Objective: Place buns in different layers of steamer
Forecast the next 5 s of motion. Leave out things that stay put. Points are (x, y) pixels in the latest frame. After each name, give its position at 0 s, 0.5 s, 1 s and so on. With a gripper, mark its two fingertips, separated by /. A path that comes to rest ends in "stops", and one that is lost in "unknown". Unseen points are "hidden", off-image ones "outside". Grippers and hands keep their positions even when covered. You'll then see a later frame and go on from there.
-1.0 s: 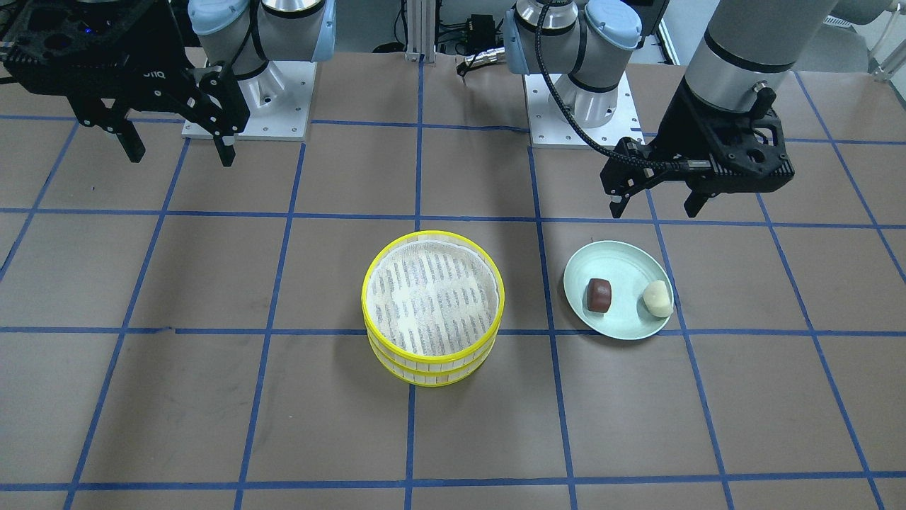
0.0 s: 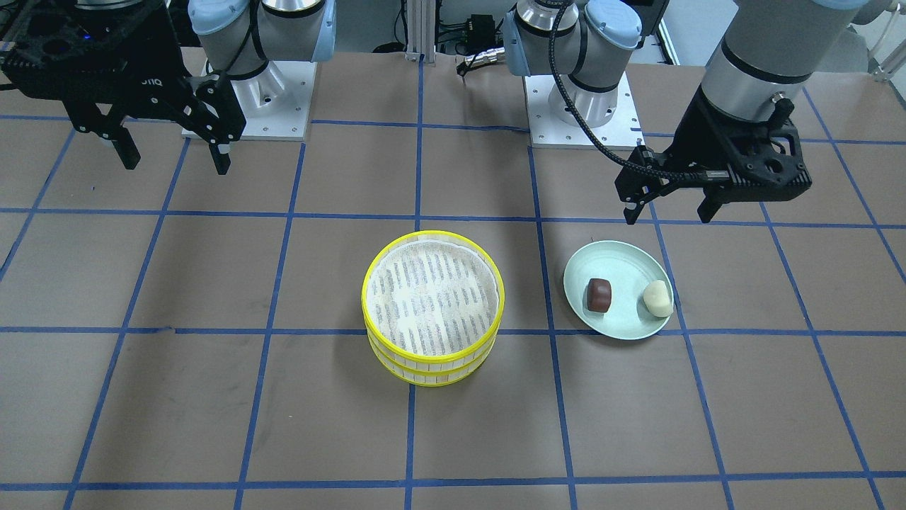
yellow-rimmed steamer layer: (432, 302) (432, 302) (432, 302) (428, 298) (421, 290) (334, 242) (250, 202) (227, 185) (217, 177) stops
white bun: (657, 297) (657, 297) hidden hidden hidden hidden (639, 287) (548, 280) (482, 282) (465, 307) (453, 323)
robot's left gripper: (701, 222)/(633, 223) (730, 260)/(666, 258) (720, 300)/(663, 300) (696, 311)/(646, 311) (676, 305)/(639, 305) (670, 302)/(663, 302) (655, 295)/(652, 296) (554, 290)/(551, 290) (477, 289)/(475, 290) (450, 306)/(446, 307) (485, 313)/(450, 322)
robot's right gripper: (224, 174)/(140, 168) (310, 219)/(235, 216) (375, 280)/(320, 275) (369, 292)/(348, 290) (356, 285)/(352, 284) (279, 238)/(273, 238) (158, 193)/(151, 192) (132, 175)/(125, 175) stops

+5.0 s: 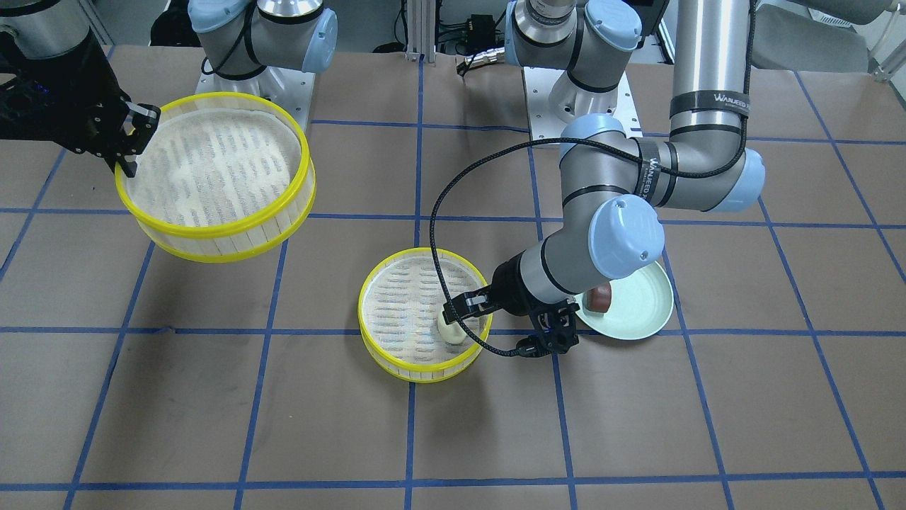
yellow-rimmed steamer layer: (217, 177) (277, 222) (341, 255) (405, 286) (425, 296) stops
brown bun: (599, 295) hidden hidden (599, 295) (600, 295) (602, 293) (601, 287) (600, 280) (548, 276) (492, 275) (485, 277)
robot's left gripper: (480, 313)/(449, 321) (587, 316)/(534, 323) (657, 298)/(604, 294) (637, 283)/(590, 276) (623, 286)/(583, 279) (614, 291)/(601, 290) (636, 291)/(630, 291) (635, 274)/(631, 274) (543, 263)/(539, 264) (461, 265)/(458, 266) (430, 286)/(418, 288)
robot's right gripper: (131, 174)/(125, 174) (191, 216)/(185, 216) (341, 279)/(335, 279) (358, 291)/(353, 291) (357, 292)/(352, 291) (360, 290)/(355, 289) (363, 291)/(358, 290) (363, 293)/(358, 293) (366, 283)/(326, 278) (301, 191)/(230, 177) (269, 151)/(196, 134)

